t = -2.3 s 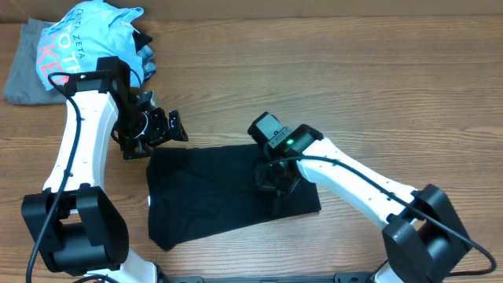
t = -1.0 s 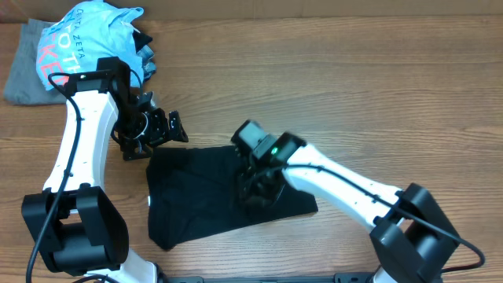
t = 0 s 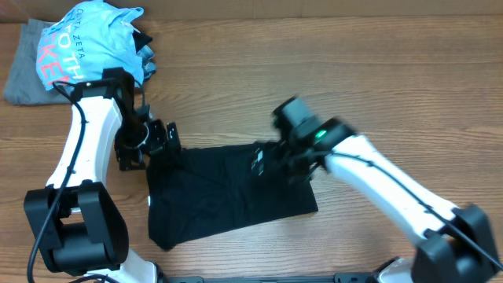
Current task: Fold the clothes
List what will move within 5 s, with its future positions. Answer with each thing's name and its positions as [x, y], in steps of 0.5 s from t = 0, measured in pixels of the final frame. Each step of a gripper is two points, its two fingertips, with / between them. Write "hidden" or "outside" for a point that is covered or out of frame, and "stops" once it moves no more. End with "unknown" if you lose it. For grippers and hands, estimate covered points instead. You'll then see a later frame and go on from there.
black garment: [228, 190] [228, 190] [228, 190] [228, 190] [237, 189] [216, 181] [223, 179] [233, 181] [242, 182] [250, 184] [255, 186]
robot's left gripper: [147, 166]/[182, 151] [131, 185]/[162, 164] [147, 201]/[176, 181] [153, 205]/[180, 186] [182, 196]/[182, 196] [161, 175]/[161, 175] [195, 166]/[195, 165] [228, 167]/[229, 167] [247, 170]/[250, 170] [250, 174]/[253, 174] [258, 181]/[261, 181]
robot's right gripper: [249, 169]/[283, 175] [285, 149]/[321, 157] [285, 148]/[321, 155] [285, 147]/[321, 154] [285, 147]/[321, 154] [282, 162]/[315, 169] [269, 177]/[299, 184] [261, 178]/[290, 187] [260, 177]/[289, 187] [279, 171]/[310, 182] [306, 151]/[336, 164]

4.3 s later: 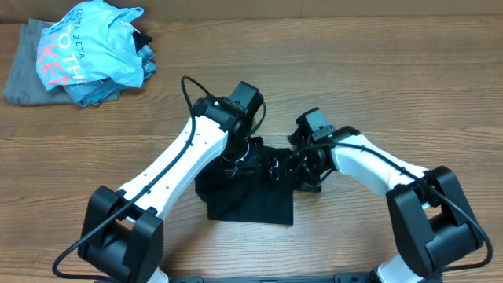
black garment: [248, 183] [253, 185] [258, 187] [262, 188] [262, 188] [262, 188] [262, 188] [262, 188] [273, 186] [288, 185] [294, 184]
robot's left gripper: [249, 172]/[254, 171] [253, 176]/[256, 176] [271, 184]/[276, 185] [268, 188]/[303, 194] [230, 139]/[276, 140] [137, 154]/[180, 137] [141, 171]/[182, 156] stops
robot's right gripper: [264, 178]/[294, 187] [298, 155]/[328, 168] [322, 145]/[351, 161] [332, 143]/[360, 162] [334, 130]/[363, 148] [263, 159]/[297, 161] [246, 167]/[277, 169] [252, 171]/[264, 172] [295, 161]/[297, 161] [322, 169]/[327, 170] [352, 182]/[365, 187]

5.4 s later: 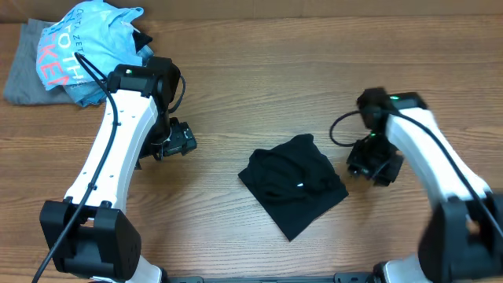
black garment: [294, 184] [294, 184] [294, 184] [294, 184] [301, 194] [317, 195] [321, 194] [321, 194] [321, 193] [322, 190] [322, 189]
robot's right gripper: [358, 177]/[375, 185] [293, 161]/[319, 167] [254, 187]/[280, 193] [265, 184]/[275, 187] [300, 210]/[300, 210] [333, 221]/[334, 221] [326, 187]/[366, 202] [329, 167]/[355, 177] [343, 178]/[343, 178] [352, 141]/[377, 151] [340, 173]/[366, 182]

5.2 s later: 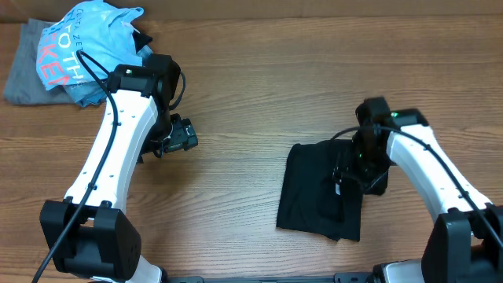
black garment: [322, 189] [322, 189] [326, 188] [331, 187] [334, 186] [334, 186] [331, 182] [311, 168] [269, 138] [269, 138] [277, 139]
robot's left gripper: [144, 162]/[185, 150] [144, 162]/[185, 150] [144, 162]/[185, 150] [144, 160]/[186, 149] [198, 154]/[221, 149] [296, 160]/[297, 160] [312, 160]/[312, 160] [284, 141]/[295, 142] [226, 124]/[239, 122] [230, 124]/[243, 123] [228, 129]/[242, 128]
robot's right gripper: [334, 183]/[359, 192] [340, 196]/[340, 196] [367, 192]/[367, 192] [368, 198]/[396, 218] [374, 166]/[398, 184] [370, 159]/[370, 159] [362, 164]/[362, 164] [352, 199]/[352, 199] [343, 195]/[343, 195] [286, 153]/[286, 153] [304, 158]/[304, 158]

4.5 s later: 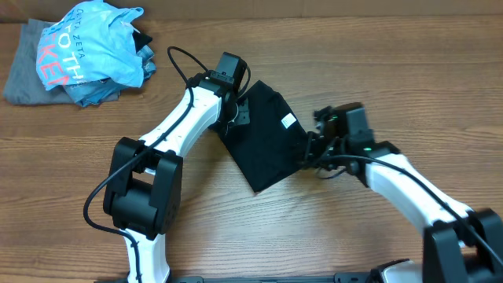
black garment: [269, 138] [277, 139] [286, 141] [286, 141] [286, 141] [286, 141] [286, 141] [287, 140] [290, 139] stops
robot's left gripper: [230, 124]/[243, 123] [228, 129]/[242, 128] [223, 130]/[235, 130] [256, 129]/[256, 129] [266, 151]/[266, 151] [264, 154]/[266, 155] [264, 154]/[266, 155] [264, 154]/[266, 155] [263, 154]/[266, 155] [262, 155]/[264, 155] [262, 149]/[265, 149]
robot's right gripper: [286, 153]/[286, 153] [304, 158]/[304, 158] [330, 147]/[330, 147] [333, 109]/[353, 119] [330, 128]/[341, 133] [330, 131]/[340, 136] [331, 129]/[339, 133] [332, 136]/[332, 136] [342, 127]/[342, 127] [358, 126]/[366, 129] [337, 123]/[345, 126]

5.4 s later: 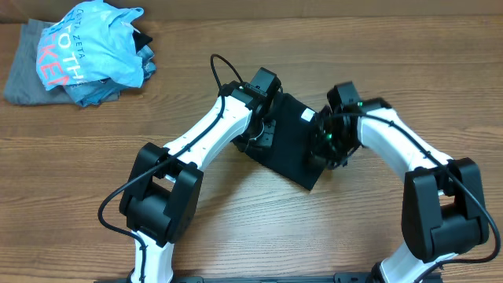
black garment: [293, 139] [296, 145] [312, 158] [312, 158] [312, 158] [317, 161] [320, 163] [320, 163] [320, 160] [277, 130] [234, 100]
robot's left gripper: [256, 144]/[260, 145] [232, 143]/[235, 144] [238, 140]/[239, 140] [290, 152]/[292, 153] [267, 156]/[270, 156] [243, 136]/[254, 138] [253, 141]/[285, 143] [267, 148]/[297, 149] [297, 155]/[310, 157] [274, 141]/[275, 141] [202, 88]/[203, 88]
robot's right gripper: [305, 163]/[307, 163] [320, 182]/[320, 182] [350, 171]/[359, 177] [345, 159]/[345, 159] [336, 176]/[336, 176] [350, 161]/[362, 168] [341, 127]/[377, 145] [397, 98]/[434, 126] [404, 105]/[442, 132] [403, 111]/[442, 137] [401, 118]/[441, 145]

